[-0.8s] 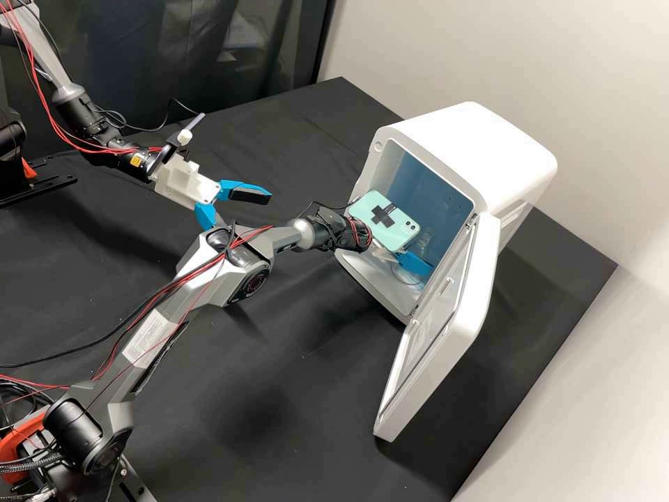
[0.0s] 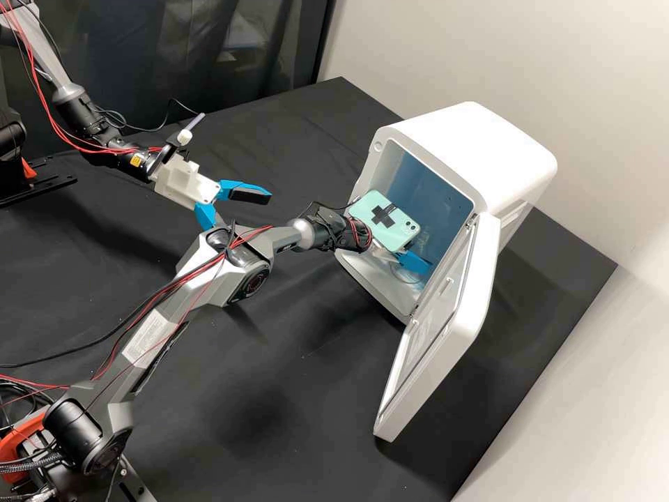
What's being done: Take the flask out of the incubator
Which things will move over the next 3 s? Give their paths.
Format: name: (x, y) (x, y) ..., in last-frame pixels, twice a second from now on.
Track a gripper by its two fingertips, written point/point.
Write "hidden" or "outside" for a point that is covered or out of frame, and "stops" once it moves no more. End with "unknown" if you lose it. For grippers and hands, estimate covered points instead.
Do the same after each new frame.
clear glass flask: (414, 258) (388, 259) (361, 260) (324, 288) stops
robot's right gripper: (427, 264)/(413, 248) (412, 263)/(397, 244) (378, 267)/(360, 248) (336, 295)/(316, 277) (333, 298)/(313, 283) (349, 312)/(303, 276) (351, 308)/(305, 270)

